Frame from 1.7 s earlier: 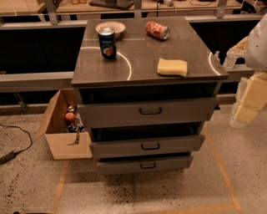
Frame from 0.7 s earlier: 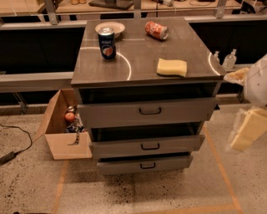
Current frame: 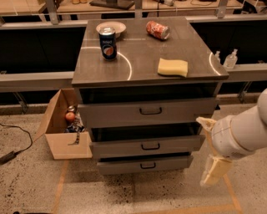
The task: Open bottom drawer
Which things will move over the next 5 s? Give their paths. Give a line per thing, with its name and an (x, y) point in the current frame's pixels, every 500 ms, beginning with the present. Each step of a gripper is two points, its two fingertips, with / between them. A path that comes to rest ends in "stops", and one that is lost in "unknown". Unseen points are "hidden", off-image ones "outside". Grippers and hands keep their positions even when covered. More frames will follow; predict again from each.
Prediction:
robot gripper with yellow fingers: (197, 119)/(204, 185) (177, 131)/(184, 187) (162, 139)/(171, 188) (155, 144)/(164, 190) (158, 148)/(165, 194) (159, 153)/(166, 195) (160, 158)/(167, 197) (161, 161)/(168, 198) (162, 162)/(169, 199) (163, 160)/(171, 196) (164, 158)/(171, 192)

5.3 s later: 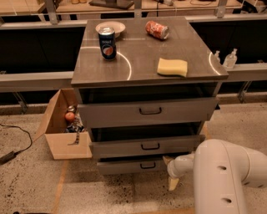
gray drawer with black handle: (145, 163) (145, 163) (145, 163) (145, 163) (145, 164) (145, 165) (145, 167) (145, 168) (146, 170) stops
robot gripper with yellow fingers: (163, 157)/(171, 190) (163, 156)/(170, 186) (164, 155)/(169, 181) (162, 155)/(166, 176) (162, 156)/(164, 171) (162, 158)/(163, 169) (162, 161)/(163, 173) (160, 163)/(162, 177) (155, 167)/(159, 186) (153, 163)/(160, 195) (153, 166)/(160, 198)

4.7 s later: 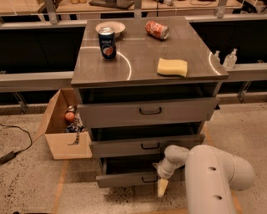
gray drawer with black handle: (146, 171) (146, 171) (146, 172) (146, 175) (147, 177) (147, 178) (147, 178) (147, 178) (147, 178) (147, 178) (147, 181)
robot gripper with yellow fingers: (153, 164)/(160, 196) (154, 168)/(160, 199) (155, 171)/(161, 203) (156, 176)/(163, 207) (158, 178)/(165, 207) (160, 175)/(165, 200) (163, 168)/(167, 186) (165, 164)/(168, 177) (165, 171)/(168, 180) (165, 178)/(167, 185) (164, 183)/(165, 189)

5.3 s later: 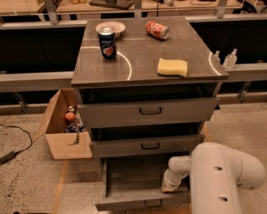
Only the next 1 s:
gray drawer with black handle: (148, 183) (148, 187) (149, 192)
robot gripper with yellow fingers: (163, 187)/(164, 192) (161, 194)/(162, 200) (160, 202)/(160, 208)

